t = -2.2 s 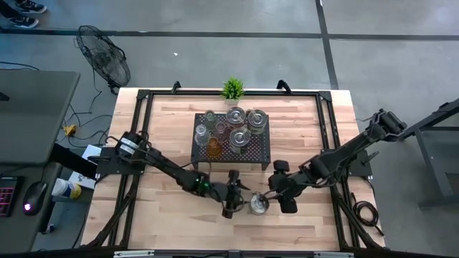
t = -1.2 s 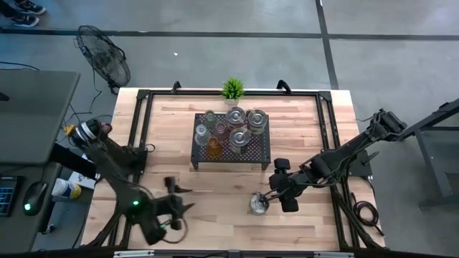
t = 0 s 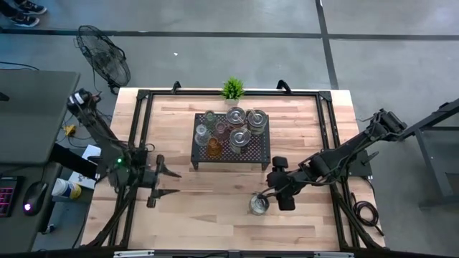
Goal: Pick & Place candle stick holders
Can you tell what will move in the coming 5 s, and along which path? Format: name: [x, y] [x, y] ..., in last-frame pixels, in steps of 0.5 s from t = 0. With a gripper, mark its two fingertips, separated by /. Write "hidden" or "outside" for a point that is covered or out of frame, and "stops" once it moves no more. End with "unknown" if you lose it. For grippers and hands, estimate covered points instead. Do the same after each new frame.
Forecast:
robot's left gripper: [181, 177]/[179, 190] [183, 158]/[181, 171] [176, 150]/[175, 162] [176, 156]/[174, 168] [179, 155]/[177, 166] [182, 149]/[180, 160] [182, 142]/[182, 154] stops
robot's right gripper: [268, 194]/[267, 182] [266, 198]/[265, 186] [264, 196]/[263, 185] [262, 194]/[261, 182] [261, 194]/[260, 183] [262, 195]/[261, 184] [265, 193]/[265, 181] [268, 196]/[268, 185] [272, 204]/[272, 195] [271, 217]/[270, 209] [276, 203]/[278, 196]

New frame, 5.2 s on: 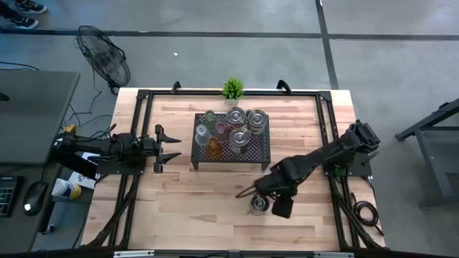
robot's right gripper: [286, 204]/[288, 196] [278, 211]/[279, 206] [265, 200]/[266, 191] [264, 198]/[265, 189] [260, 196]/[261, 188] [259, 194]/[260, 186] [257, 195]/[257, 187] [256, 195]/[255, 187] [256, 195]/[255, 188] [256, 193]/[255, 190] [256, 192]/[256, 192]

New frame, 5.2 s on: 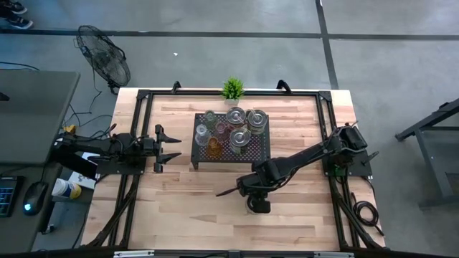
clear glass candle holder: [255, 204] [256, 199] [257, 194] [258, 190] [257, 173] [257, 159] [258, 153] [259, 150] [259, 147] stops
robot's right gripper: [255, 193]/[255, 193] [256, 196]/[256, 196] [258, 194]/[258, 194] [260, 179]/[260, 179] [259, 160]/[259, 160] [260, 147]/[260, 147] [260, 141]/[260, 141] [263, 138]/[263, 138] [261, 135]/[261, 135] stops

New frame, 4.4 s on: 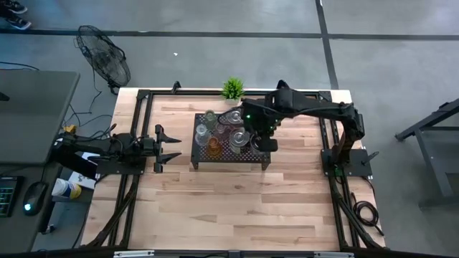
robot's right gripper: [260, 133]/[260, 133] [259, 134]/[259, 134] [258, 133]/[258, 133] [258, 133]/[258, 133] [258, 133]/[258, 133] [258, 134]/[258, 131] [264, 129]/[264, 125] [275, 133]/[275, 129] [281, 138]/[281, 135] [283, 139]/[283, 136] [289, 143]/[289, 139]

